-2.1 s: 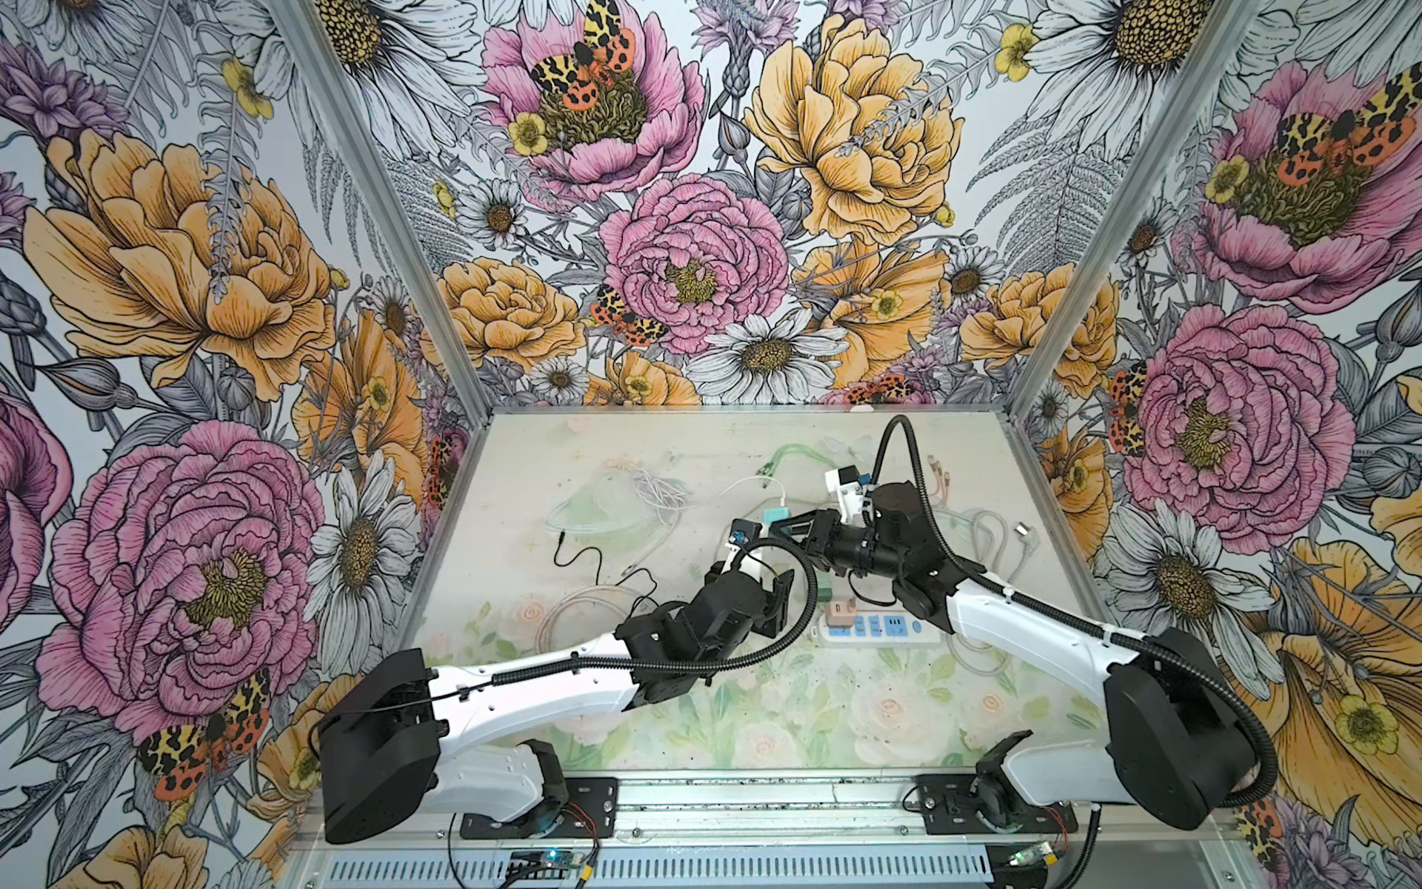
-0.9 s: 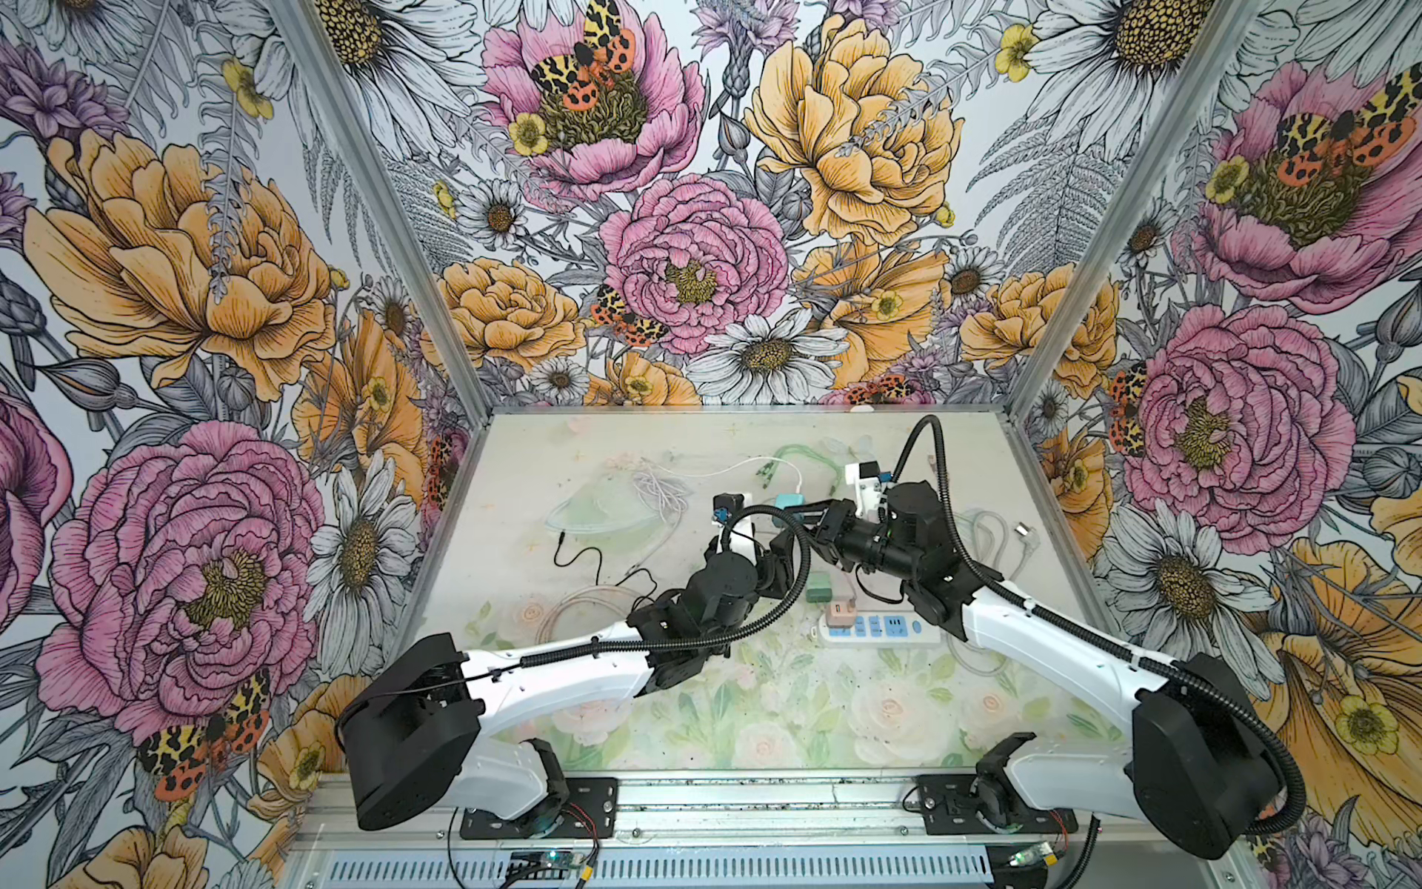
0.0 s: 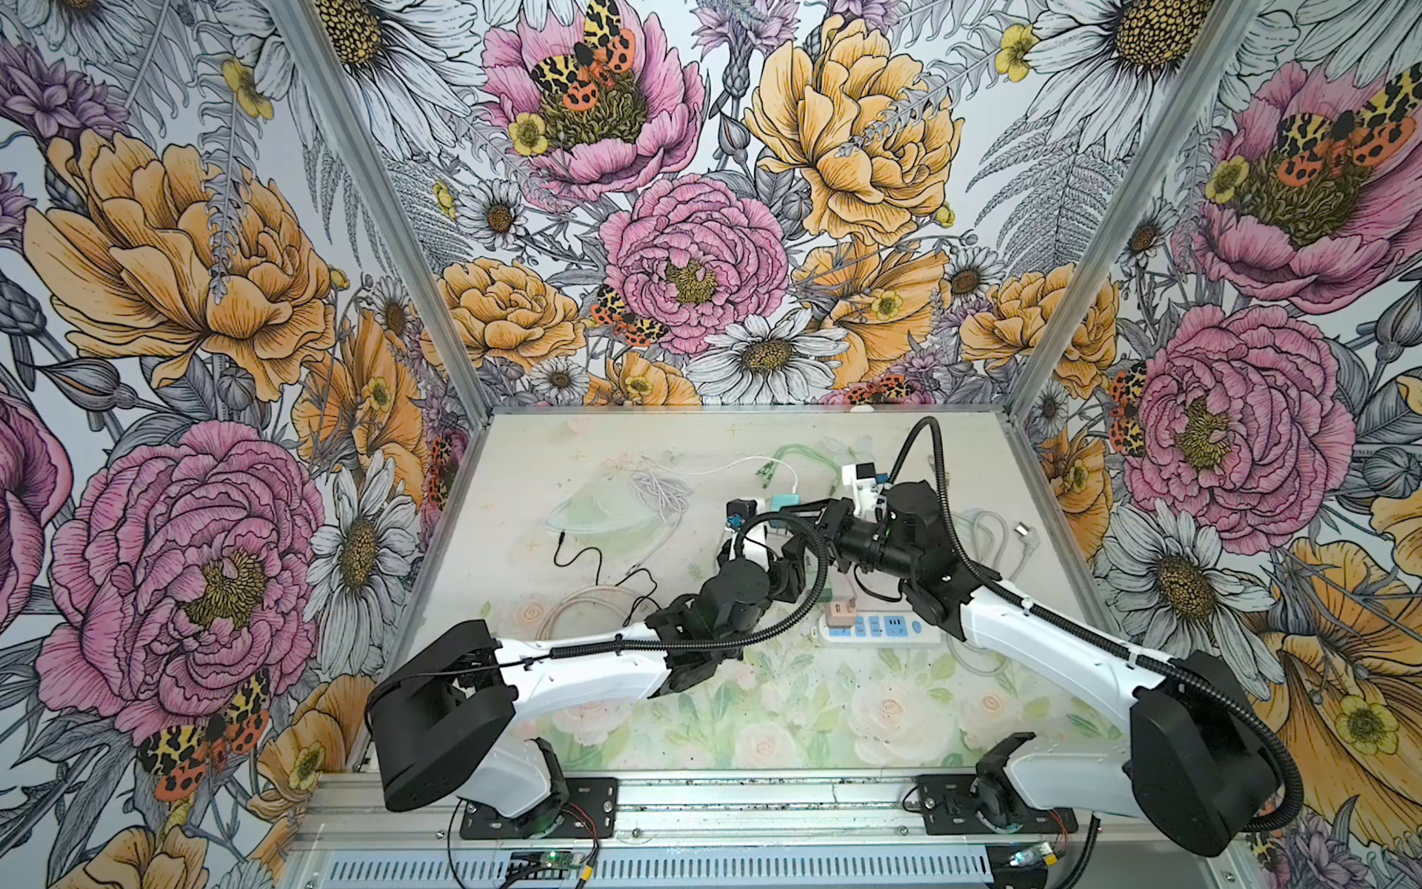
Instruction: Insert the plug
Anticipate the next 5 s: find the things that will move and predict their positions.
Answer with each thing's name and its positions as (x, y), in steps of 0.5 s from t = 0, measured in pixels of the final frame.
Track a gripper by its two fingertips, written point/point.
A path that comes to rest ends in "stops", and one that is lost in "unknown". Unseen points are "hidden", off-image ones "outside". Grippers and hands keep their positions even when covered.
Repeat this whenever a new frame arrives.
teal plug with white cable: (782, 509) (782, 503) (782, 502) (779, 506) (781, 504) (778, 504) (770, 509) (772, 526) (777, 540) stops

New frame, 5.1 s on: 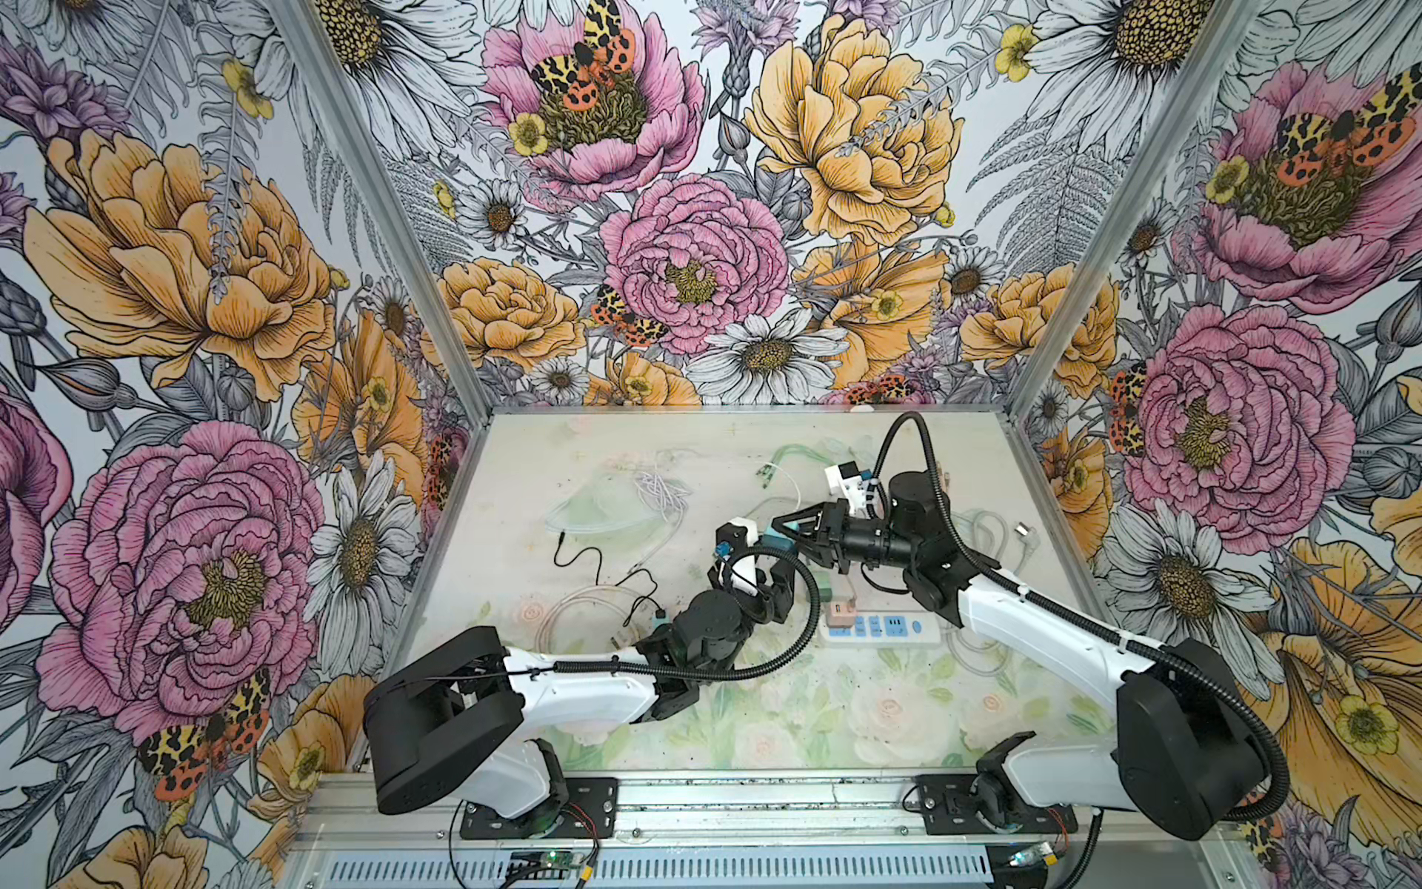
teal plug with white cable: (775, 542) (773, 540) (761, 526) (754, 546) (737, 542) (753, 545) (752, 551) (759, 550) (767, 548) (766, 568) (756, 586)
left gripper: (762, 545)/(787, 553) (762, 542)/(784, 551) (746, 527)/(763, 541) (743, 540)/(750, 560) (732, 536)/(741, 558) (742, 538)/(751, 561) (748, 544)/(754, 566) (753, 543)/(759, 565) (737, 536)/(747, 562) (658, 506)/(665, 531) (660, 491)/(672, 505)
right gripper: (771, 520)/(789, 545) (771, 522)/(789, 545) (789, 518)/(795, 535) (789, 528)/(791, 539) (793, 541)/(793, 554) (783, 549)/(784, 565) (771, 548)/(777, 569) (771, 546)/(776, 567) (767, 543)/(769, 557) (770, 561)/(770, 574) (760, 579)/(758, 590)

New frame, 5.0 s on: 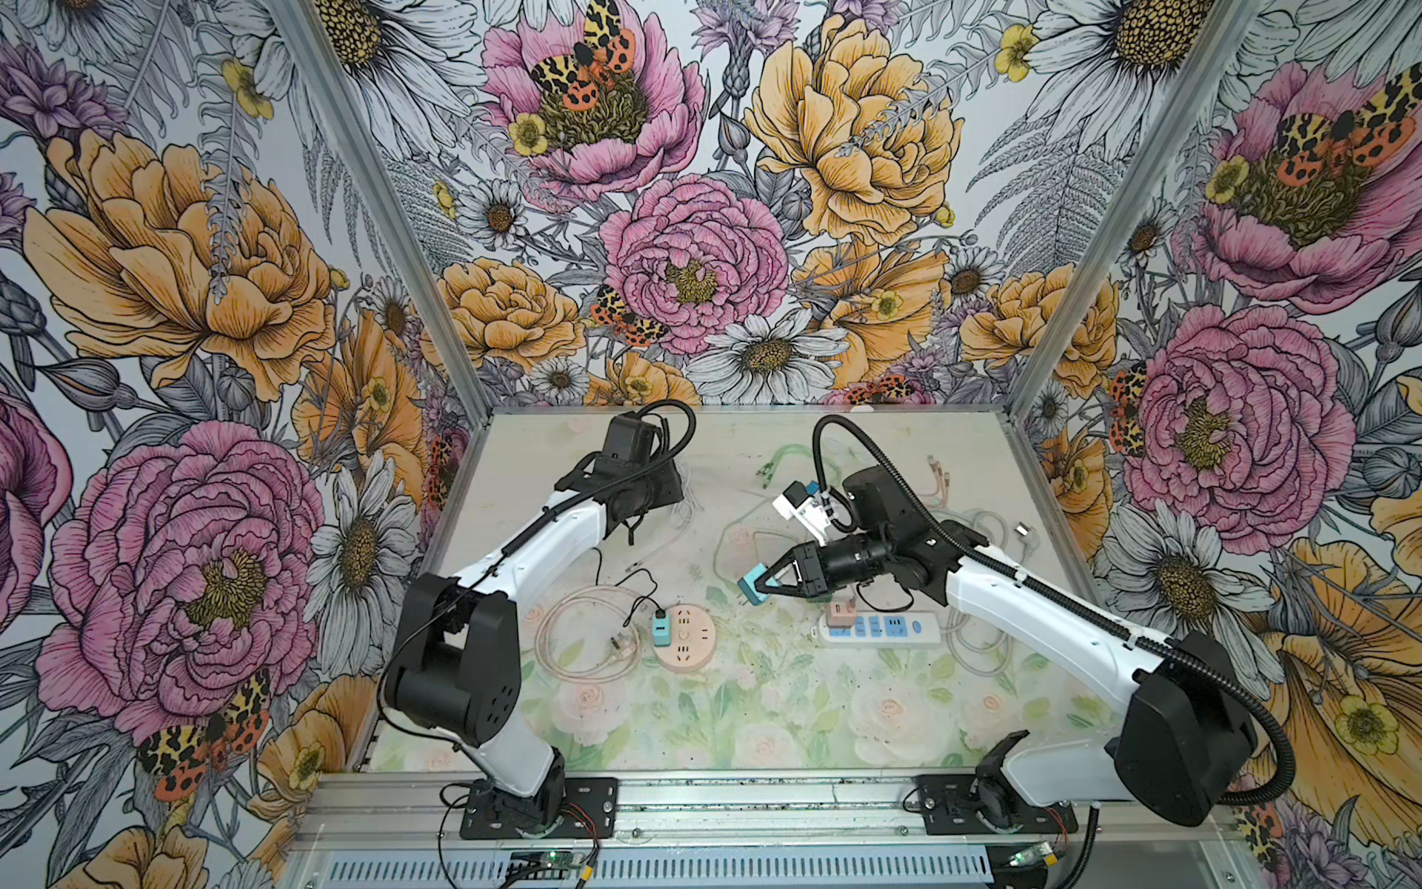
teal plug with white cable: (755, 585) (762, 600) (758, 622) (740, 633) hidden hidden hidden hidden hidden hidden hidden
left gripper: (660, 489)/(671, 505) (662, 518)/(687, 516) (660, 518)/(687, 513) (631, 473)/(658, 467) (627, 510)/(653, 503) (615, 538)/(643, 529) (600, 549)/(626, 538) (593, 553)/(620, 542) (587, 558)/(614, 547) stops
right gripper: (760, 578)/(758, 589) (767, 593)/(762, 609) (760, 616)/(755, 631) (744, 627)/(740, 645) (729, 625)/(732, 645) (711, 619)/(719, 639) (701, 614)/(710, 634) stops

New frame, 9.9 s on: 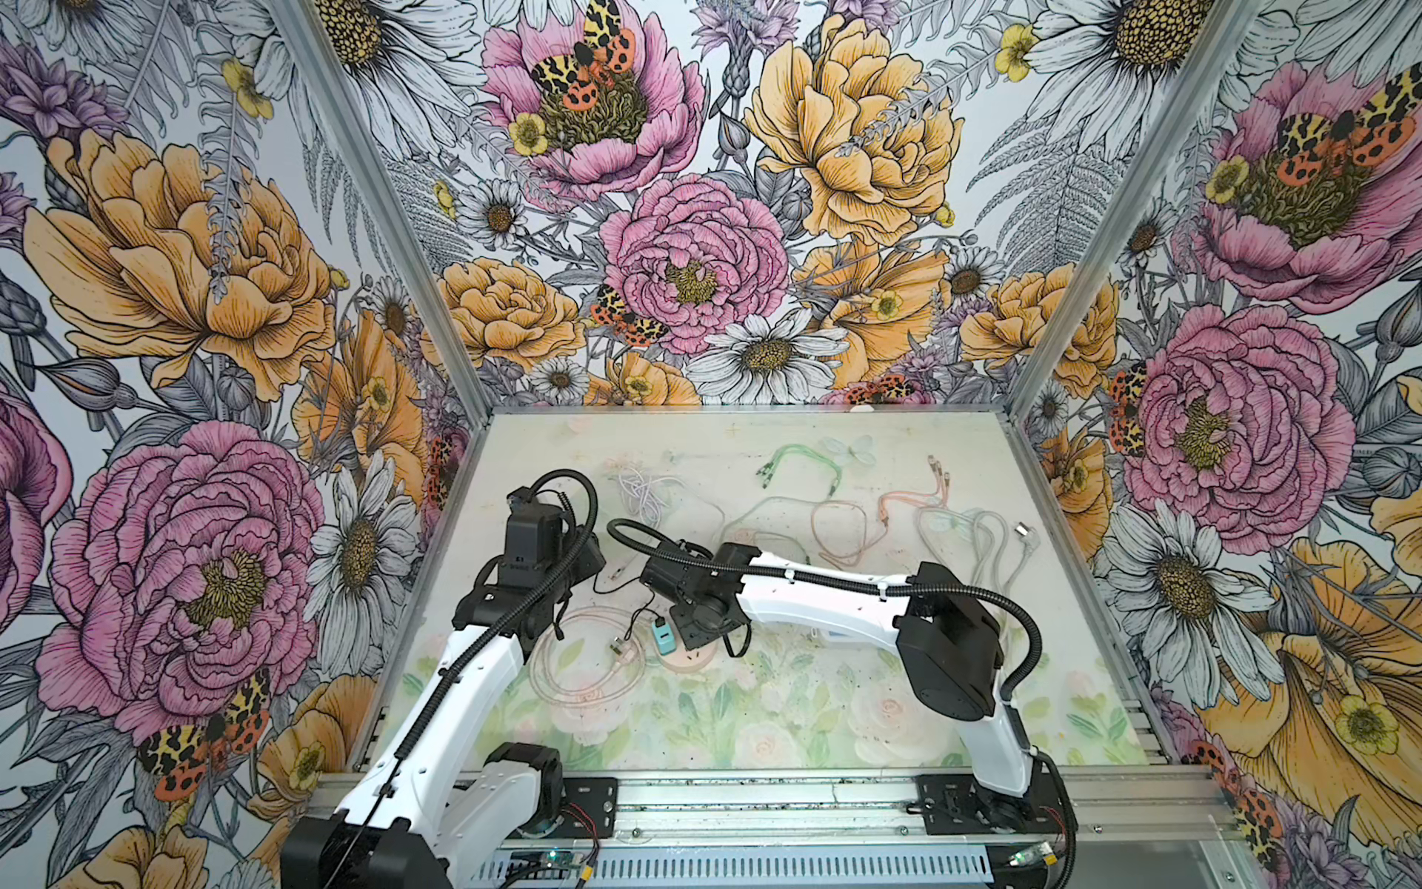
green plug: hidden hidden hidden (818, 587) (818, 587) hidden hidden hidden hidden (813, 540) (827, 547)
left gripper: (571, 580)/(598, 569) (586, 574)/(613, 562) (601, 568)/(628, 555) (691, 553)/(718, 548) (783, 576)/(809, 575) (809, 589)/(837, 593) (806, 592)/(834, 596) (791, 588)/(818, 592) (783, 576)/(806, 581) (804, 536)/(815, 558) (815, 540)/(820, 565)
right gripper: (682, 627)/(693, 647) (716, 615)/(729, 635) (751, 603)/(764, 623) (873, 549)/(876, 570) (915, 537)/(916, 558) (914, 540)/(918, 560) (910, 540)/(916, 560) (901, 540)/(911, 559) (885, 537)/(902, 555) (842, 536)/(853, 553) (822, 542)/(827, 560)

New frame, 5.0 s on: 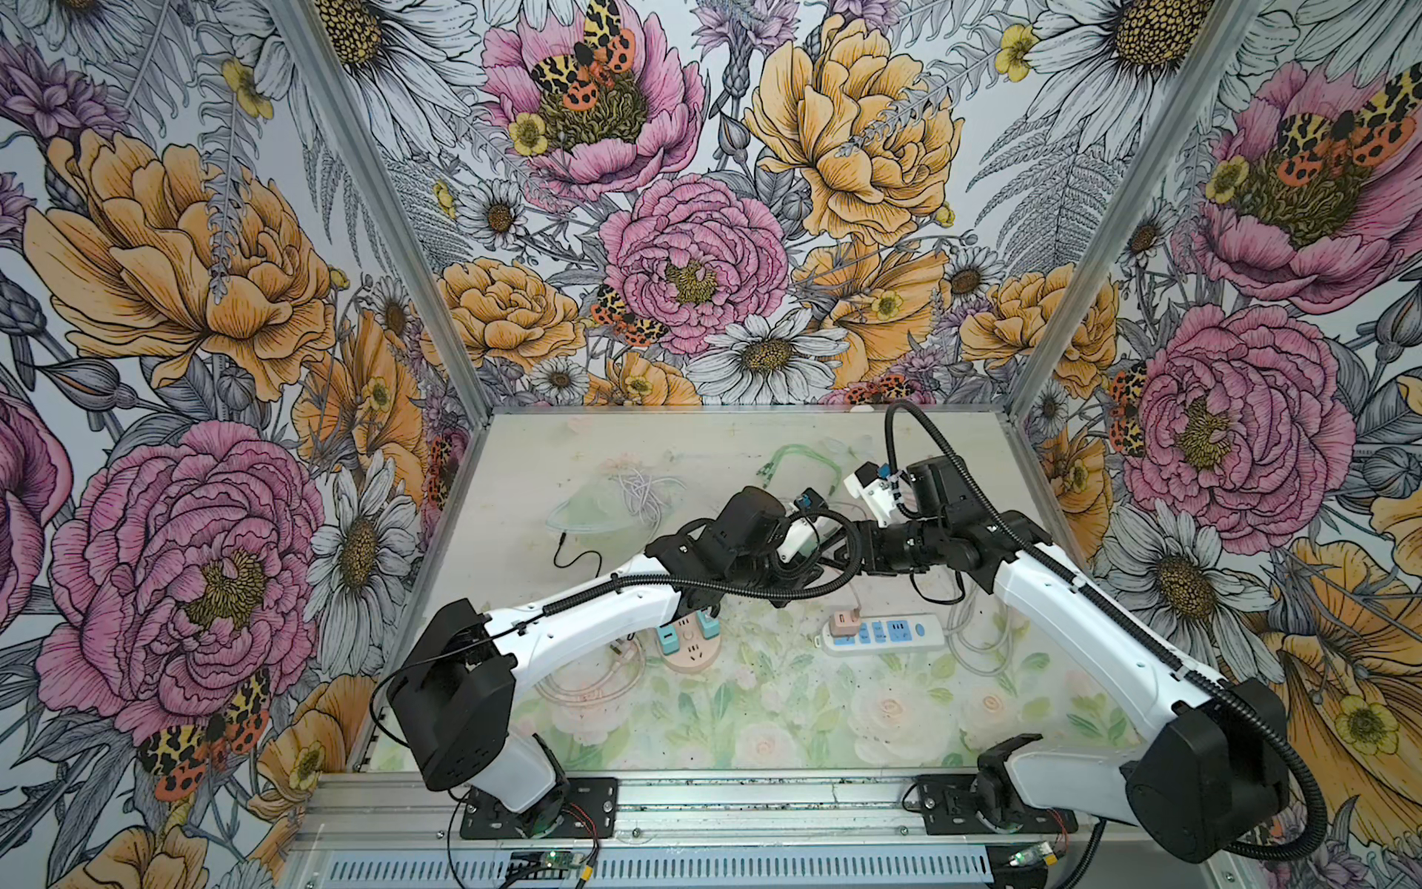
green plug: (827, 547) (823, 552) (821, 549) (832, 541) (852, 533) (872, 524) (883, 536) (901, 578) (912, 600) (900, 591) (889, 602)
left gripper: (815, 540)/(820, 565) (814, 545)/(818, 569) (811, 543)/(816, 567) (810, 546)/(817, 570) (813, 555)/(820, 580) (816, 565)/(823, 590) (808, 557)/(815, 581) (800, 502)/(809, 524) (792, 512)/(807, 531) (779, 539)/(795, 555) (775, 540)/(791, 556)
right gripper: (822, 542)/(827, 560) (816, 547)/(820, 563) (812, 545)/(816, 561) (823, 536)/(827, 552) (843, 526)/(847, 542) (863, 515)/(867, 533) (875, 526)/(881, 544) (894, 567)/(902, 584) (903, 591)/(914, 607) (891, 582)/(902, 599) (880, 596)/(893, 611)

